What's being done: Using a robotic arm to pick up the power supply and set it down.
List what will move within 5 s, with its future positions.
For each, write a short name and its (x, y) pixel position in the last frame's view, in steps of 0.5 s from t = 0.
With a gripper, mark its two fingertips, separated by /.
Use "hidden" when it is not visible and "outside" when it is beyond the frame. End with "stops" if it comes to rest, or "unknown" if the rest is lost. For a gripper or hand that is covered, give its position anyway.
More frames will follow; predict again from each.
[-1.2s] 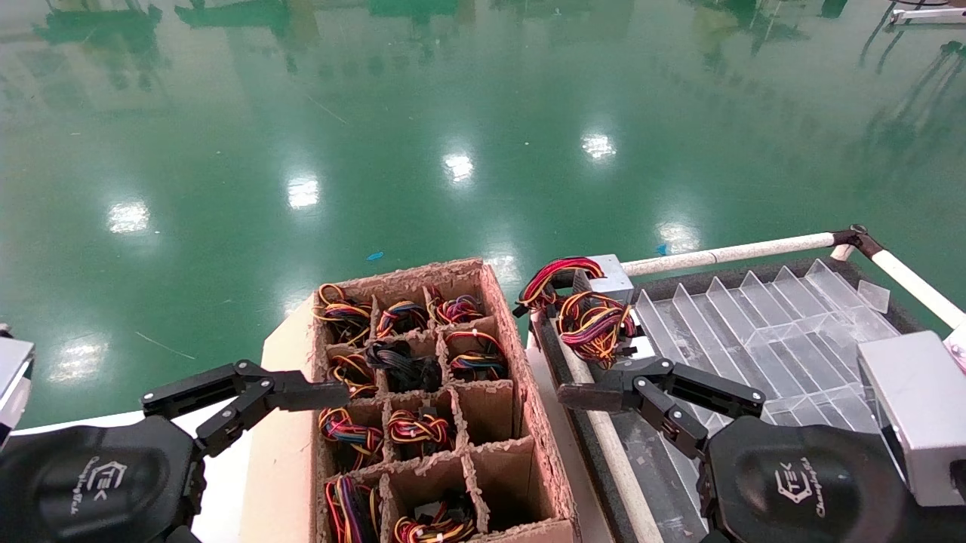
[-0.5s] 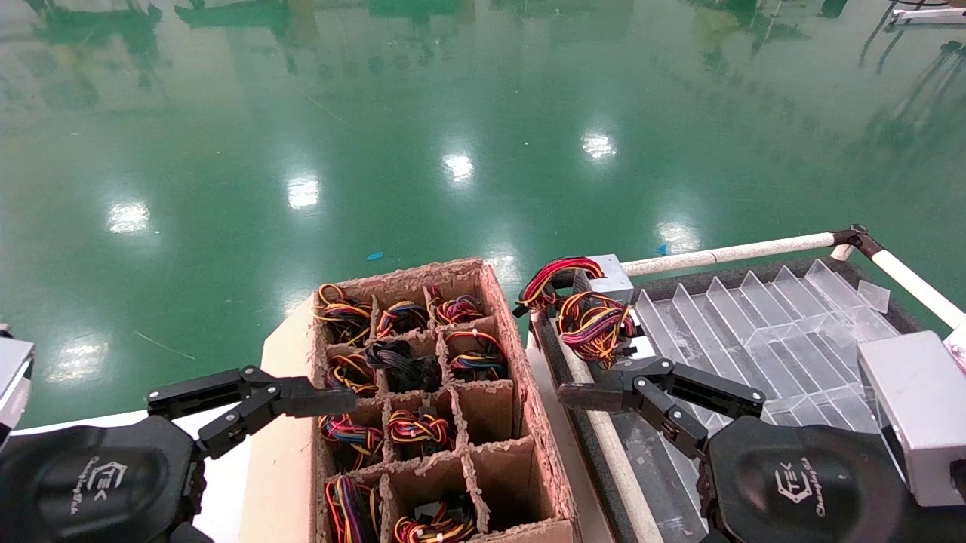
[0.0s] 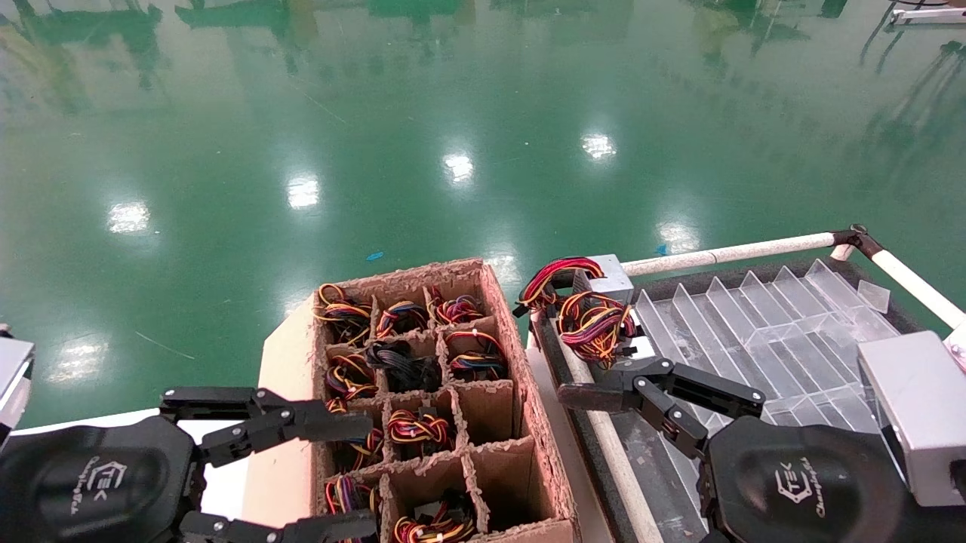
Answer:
grey power supply with coloured cables: (475, 370) (475, 370) (475, 370) (475, 370) (475, 370) (475, 368) (474, 346) (478, 290) (540, 225) (695, 236) (736, 270)
robot's left gripper: (360, 531)/(364, 416) (373, 488)/(374, 447) (375, 472)/(375, 462) (375, 471)/(375, 462) (375, 471)/(375, 462) (375, 473)/(375, 461) (372, 493)/(373, 443) (357, 537)/(362, 412) outside/(350, 396) stops
robot's right gripper: outside/(575, 414) (561, 452)/(578, 370) (522, 408)/(531, 341) (489, 381)/(493, 325) (482, 365)/(483, 331) (484, 358)/(485, 347) (481, 324)/(481, 320) (483, 223)/(483, 219) (558, 120)/(560, 115) (737, 110)/(739, 104) (818, 212)/(820, 207)

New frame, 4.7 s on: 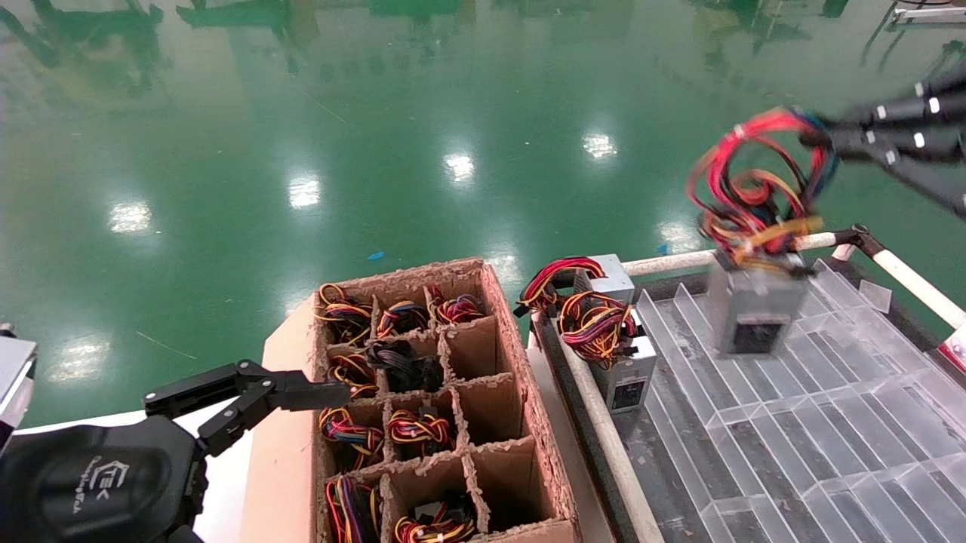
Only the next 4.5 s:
grey power supply with coloured cables: (758, 240) (721, 290) (684, 340) (650, 379) (635, 388) (640, 399) (654, 405) stops
robot's right gripper: (791, 143)/(794, 138) (806, 249)/(808, 245) (734, 297)/(735, 293) (680, 314)/(680, 311) (651, 328)/(651, 324) (662, 340)/(663, 337) (687, 350)/(687, 347) (695, 351)/(695, 346) (679, 343)/(683, 323) (654, 346)/(665, 296)

